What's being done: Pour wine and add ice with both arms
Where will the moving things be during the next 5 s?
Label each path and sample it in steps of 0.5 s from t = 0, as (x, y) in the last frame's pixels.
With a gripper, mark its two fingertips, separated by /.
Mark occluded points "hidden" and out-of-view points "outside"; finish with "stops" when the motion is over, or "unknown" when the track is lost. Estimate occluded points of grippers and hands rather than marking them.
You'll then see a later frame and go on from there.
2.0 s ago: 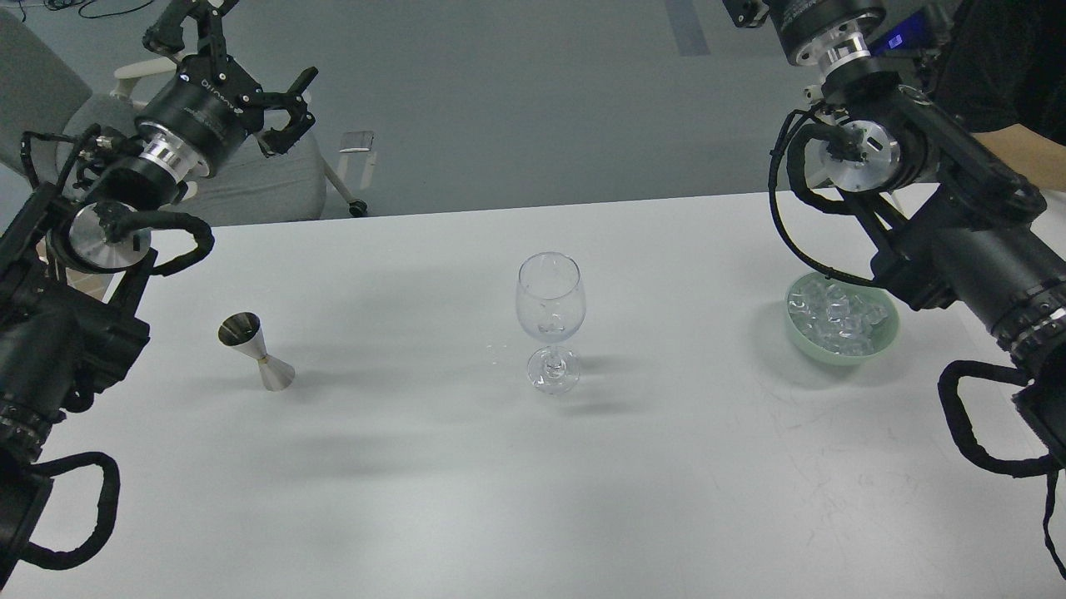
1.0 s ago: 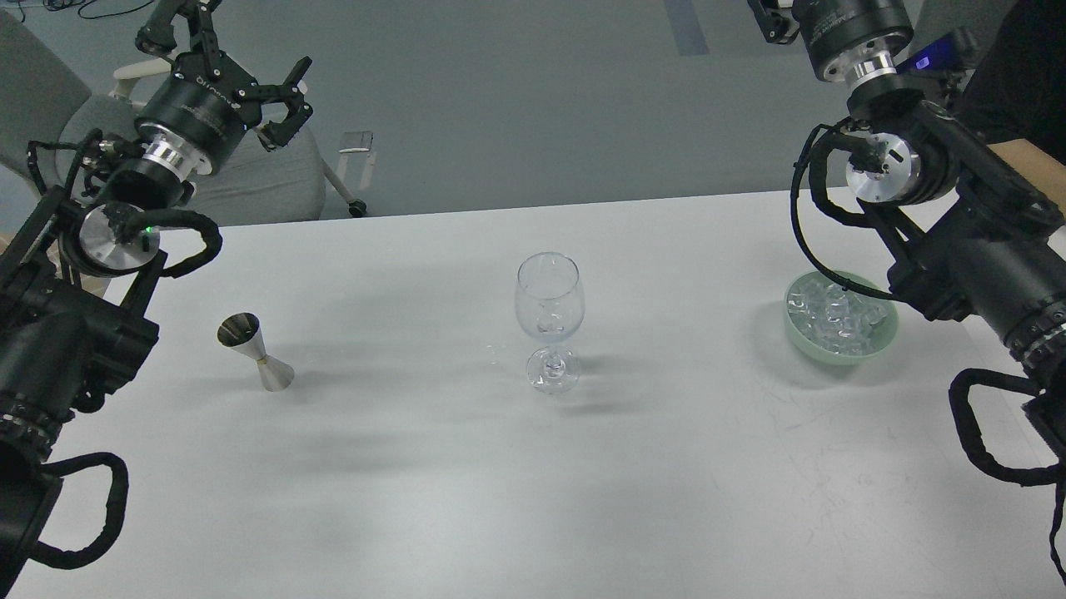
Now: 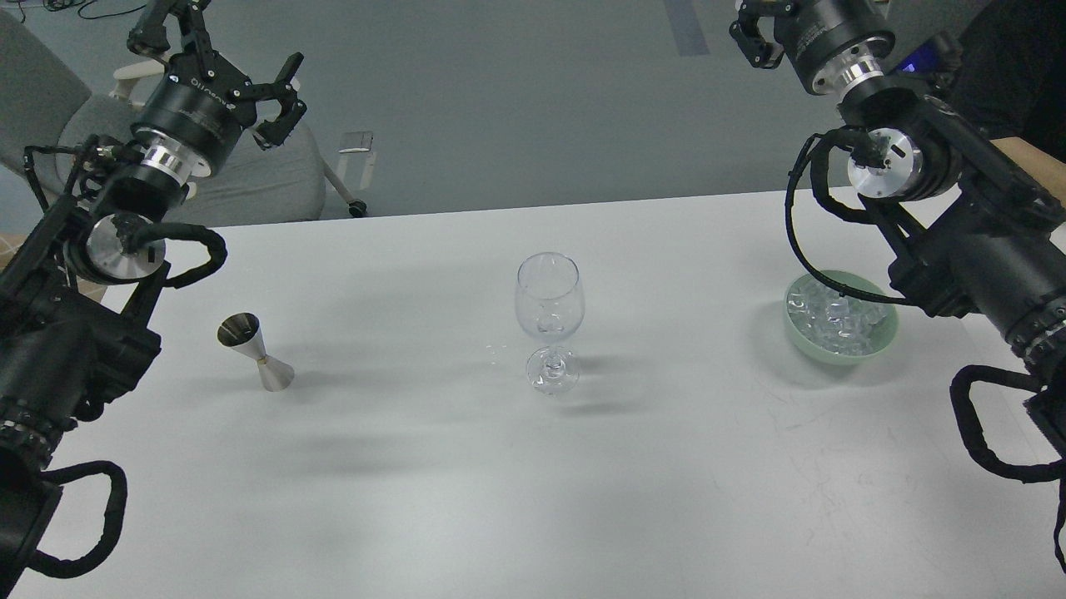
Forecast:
robot's left gripper: outside/(293, 52) outside/(280, 41) outside/(293, 47) outside/(278, 47) (123, 88)/(212, 153) (99, 283)/(188, 325) (159, 343)/(240, 374) (201, 355)/(274, 379) (227, 340)/(296, 362) (244, 332)/(285, 345) (266, 335)/(266, 335)
robot's right gripper: outside outside outside outside outside outside outside/(724, 3) outside/(726, 15) outside/(726, 17) outside/(723, 22) outside/(718, 26)

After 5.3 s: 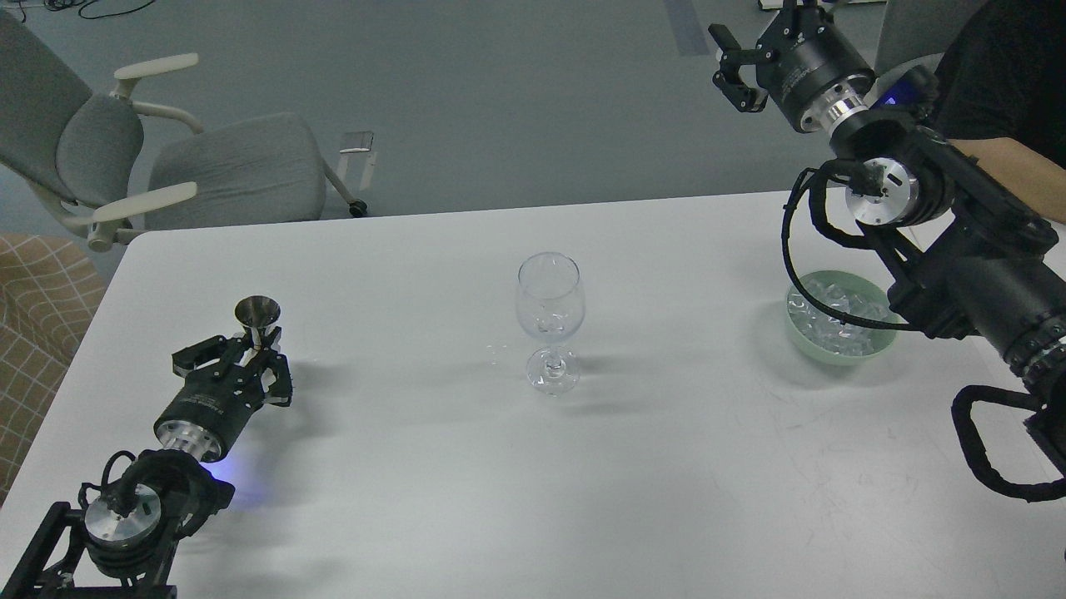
steel jigger: (260, 334) (305, 278) (371, 238) (427, 220) (454, 223) (472, 234) (485, 241) (491, 239) (487, 225) (481, 212) (482, 204)
robot's left gripper: (267, 323)/(267, 323) (264, 214)/(264, 214) (379, 211)/(379, 211) (447, 215)/(447, 215) (463, 219)/(463, 219) (483, 226)/(483, 226) (491, 233)/(491, 233) (481, 226)/(481, 226) (477, 206)/(477, 206) (471, 195)/(471, 195) (466, 173)/(466, 173)
robot's right gripper: outside/(717, 28) outside/(719, 30) outside/(719, 32) outside/(720, 43) outside/(719, 44) outside/(718, 44) outside/(720, 45) outside/(718, 48) stops

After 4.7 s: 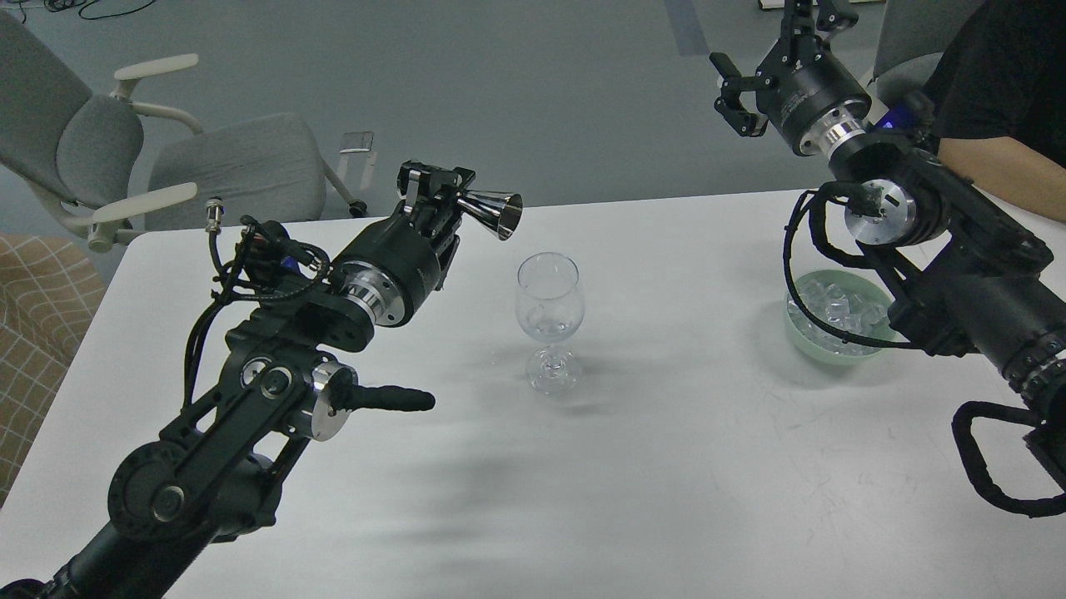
steel jigger: (478, 206) (485, 202) (408, 167) (284, 255) (275, 313) (272, 340) (271, 349) (268, 352) stops
robot's left gripper: (467, 180)/(467, 180) (471, 171)/(471, 171) (406, 152)/(406, 152) (290, 240)/(298, 246) (275, 294)/(294, 305) (268, 315)/(291, 327) (261, 321)/(293, 336) (237, 331)/(301, 363) (199, 365)/(266, 397) (18, 329)/(107, 363) outside/(60, 132)
robot's right gripper: outside/(717, 56) outside/(718, 56) outside/(720, 61) outside/(718, 61) outside/(711, 74) (754, 1)/(709, 76) (754, 2)/(709, 76) (754, 1)/(708, 75) (758, 1)/(713, 75) outside/(718, 68) (769, 17)/(742, 93)

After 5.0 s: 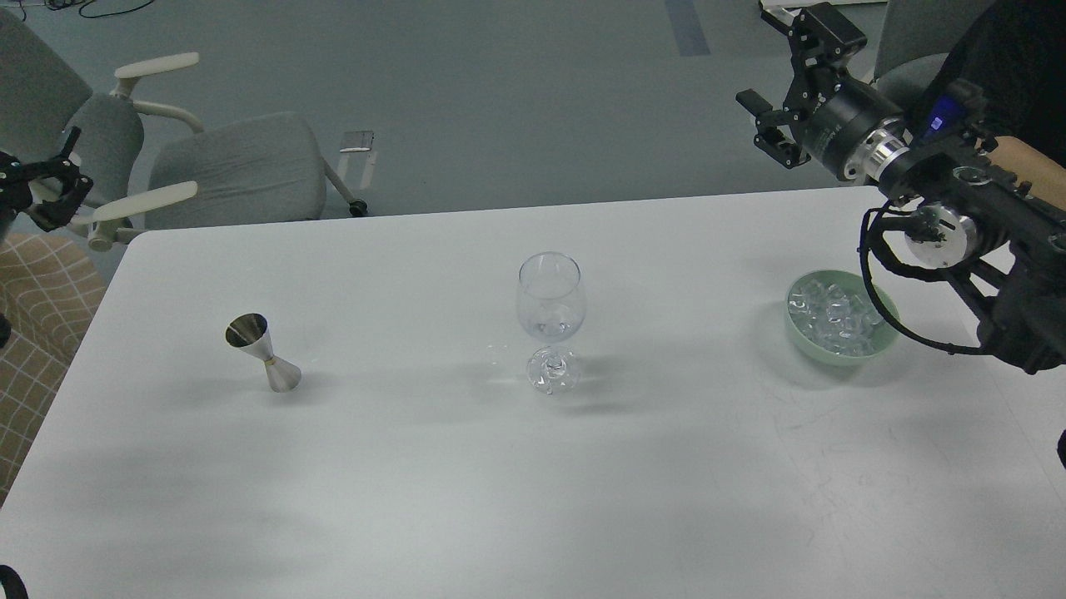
clear ice cube: (836, 310) (836, 310) (836, 310) (836, 310) (836, 310) (836, 310) (836, 310) (838, 301) (822, 231) (720, 193) (581, 231)
robot's left gripper: outside/(61, 130) (39, 15)/(132, 76) (110, 23)/(204, 75) (120, 24)/(213, 76) (117, 22)/(211, 75) (119, 18)/(213, 71) stops
robot's right gripper: (769, 18)/(743, 94) (786, 81)/(793, 140) (841, 206)/(894, 208) (844, 283)/(901, 269) (833, 307)/(879, 291) (814, 317)/(857, 303) (826, 312)/(848, 305) (833, 303)/(833, 303) (826, 230)/(826, 230) (689, 181)/(689, 181) (564, 230)/(564, 230)

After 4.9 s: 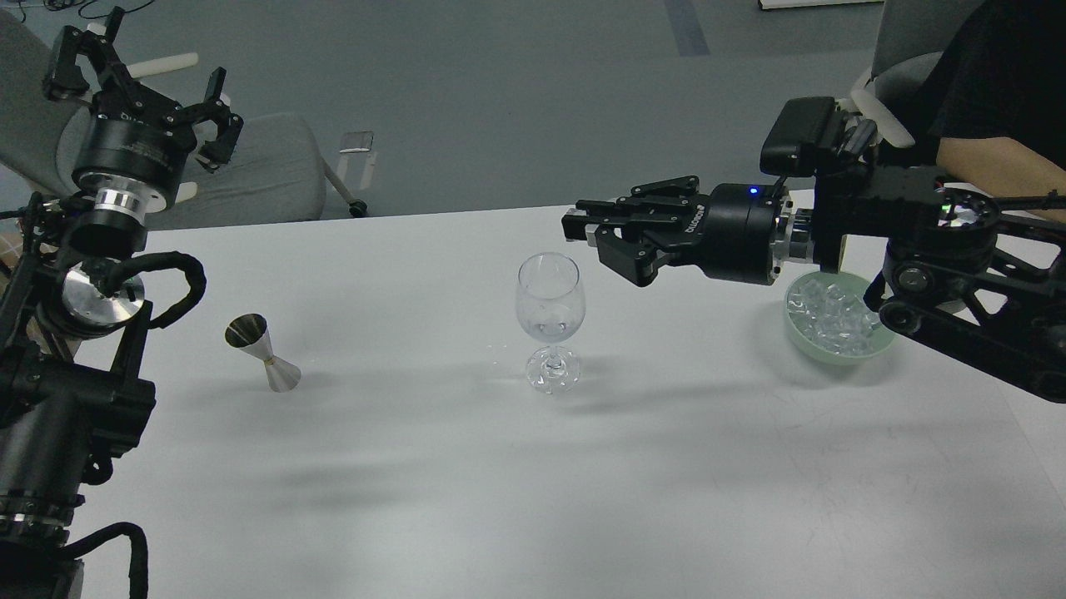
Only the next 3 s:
clear ice cube: (586, 230) (559, 239) (541, 258) (535, 266) (550, 316) stops
robot's left gripper: (118, 13)/(213, 67) (122, 12)/(216, 66) (122, 13)/(217, 67) (123, 13)/(218, 67) (122, 11)/(217, 65) (119, 7)/(215, 62) outside/(207, 49)
robot's right gripper: (577, 226)/(577, 226) (541, 236)/(541, 236) (532, 262)/(534, 260) (520, 270)/(529, 260) (516, 275)/(532, 255) (513, 266)/(555, 221) outside

